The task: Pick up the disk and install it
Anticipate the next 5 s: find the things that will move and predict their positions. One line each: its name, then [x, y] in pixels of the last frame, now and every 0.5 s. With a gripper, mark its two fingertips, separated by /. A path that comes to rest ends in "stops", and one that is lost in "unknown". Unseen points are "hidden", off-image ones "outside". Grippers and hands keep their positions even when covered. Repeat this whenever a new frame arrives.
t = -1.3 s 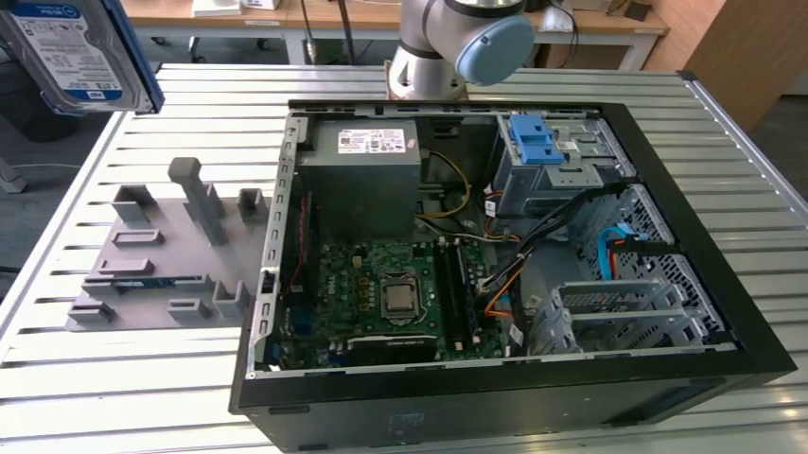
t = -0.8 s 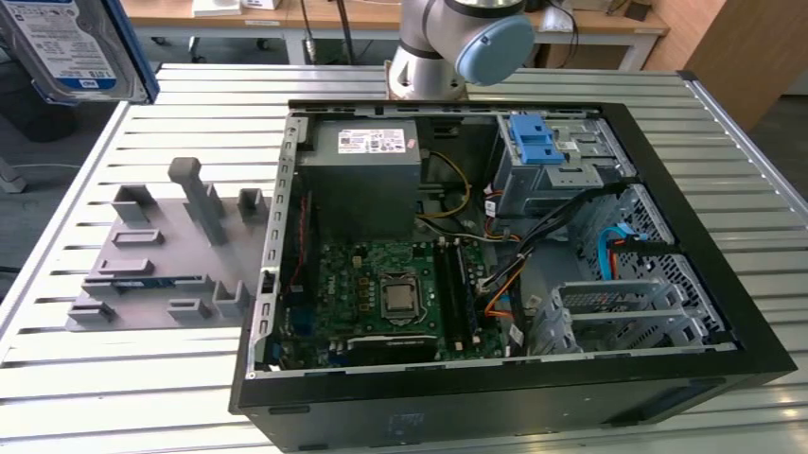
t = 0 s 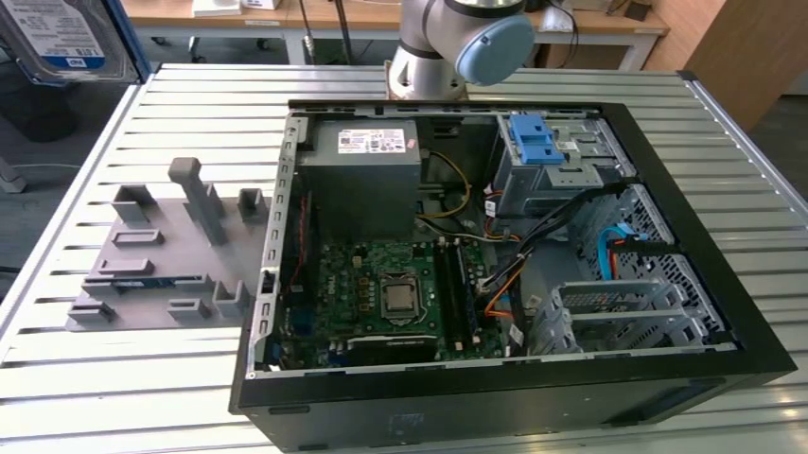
hard disk in blue caddy: [54, 11] [53, 9] [51, 6] [50, 3] [52, 3] [56, 3] [60, 3] [63, 3] [65, 3] stops

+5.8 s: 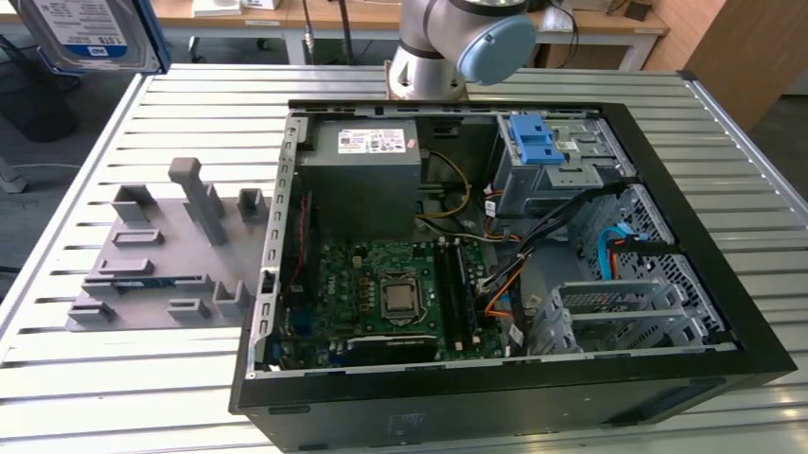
hard disk in blue caddy: [74, 3] [77, 3] [79, 3] [83, 3] [87, 4] [92, 4] [98, 4] [104, 4] [105, 7] [106, 11] [108, 16]

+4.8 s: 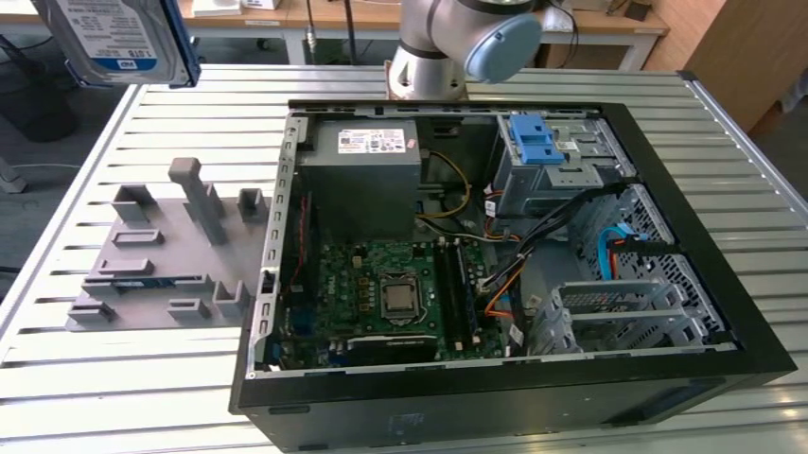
hard disk in blue caddy: [106, 14] [112, 17] [119, 19] [123, 21] [127, 23] [131, 25] [135, 26] [141, 30] [149, 35] [161, 40] [173, 45]

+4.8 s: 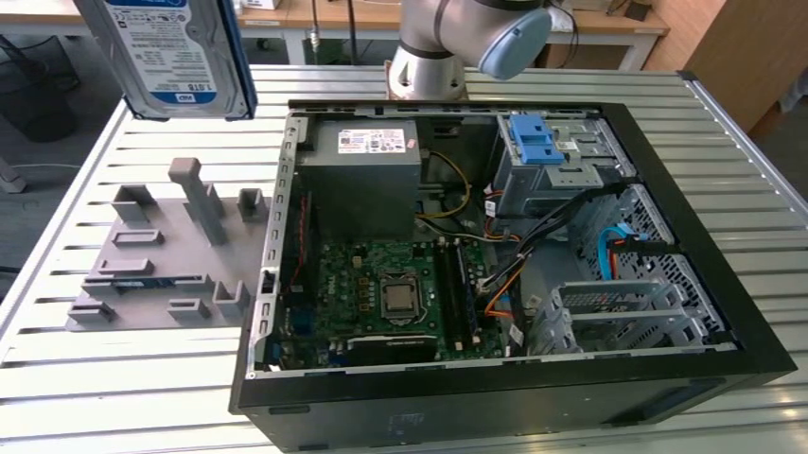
hard disk in blue caddy: [168, 43] [181, 47] [194, 51] [204, 57] [212, 64] [220, 71] [234, 75] [248, 80] [262, 85] [276, 90] [303, 93]
gripper: outside outside outside/[133, 4] outside/[132, 13] [144, 4]/[131, 22] [162, 9]/[150, 27] [190, 13]/[180, 31] [220, 15]/[211, 34] [234, 20]/[226, 39] [233, 33]/[225, 53] [251, 38]/[244, 58]

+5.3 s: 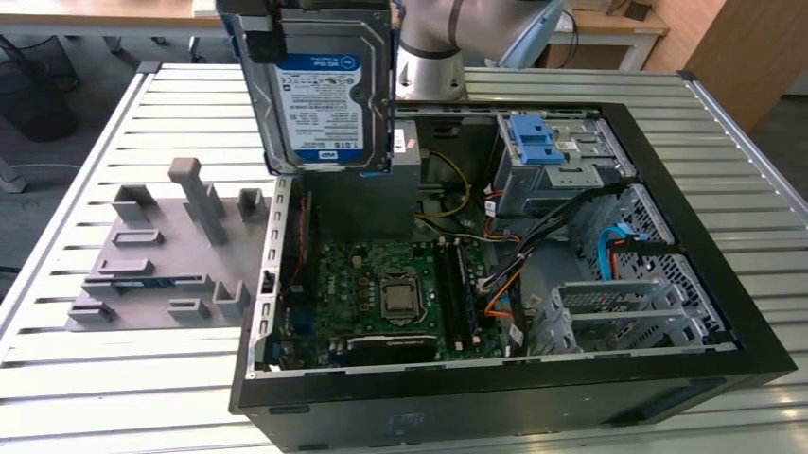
hard disk in blue caddy: [321, 95] [347, 95] [376, 97] [407, 98] [409, 99] [412, 99] [414, 99] [416, 107] [419, 120] [432, 125] [443, 129]
gripper: [271, 39]/[265, 59] [303, 42]/[299, 62] [335, 44]/[333, 65] [365, 47]/[365, 67] [373, 49]/[373, 69] [373, 48]/[373, 69] [373, 49]/[374, 69] [373, 53]/[374, 73] [374, 66]/[375, 88] [381, 73]/[382, 95] [402, 75]/[404, 98]

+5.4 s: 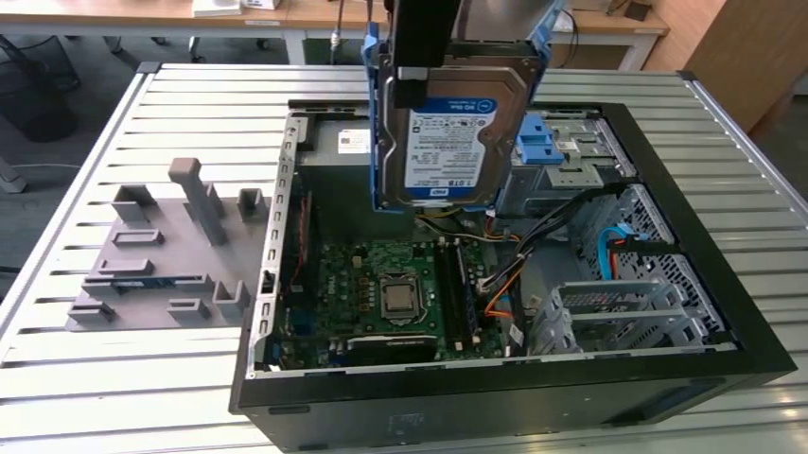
hard disk in blue caddy: [451, 132] [454, 143] [458, 154] [481, 158] [499, 162] [504, 170] [511, 178] [519, 187] [527, 195] [546, 197] [562, 198]
gripper: [404, 79]/[406, 102] [405, 92]/[408, 116] [407, 102]/[410, 128] [426, 105]/[430, 131] [451, 108]/[456, 134] [454, 117]/[460, 144] [456, 129]/[462, 157] [459, 141]/[465, 170] [470, 144]/[476, 174] [492, 146]/[500, 175] [514, 148]/[524, 177]

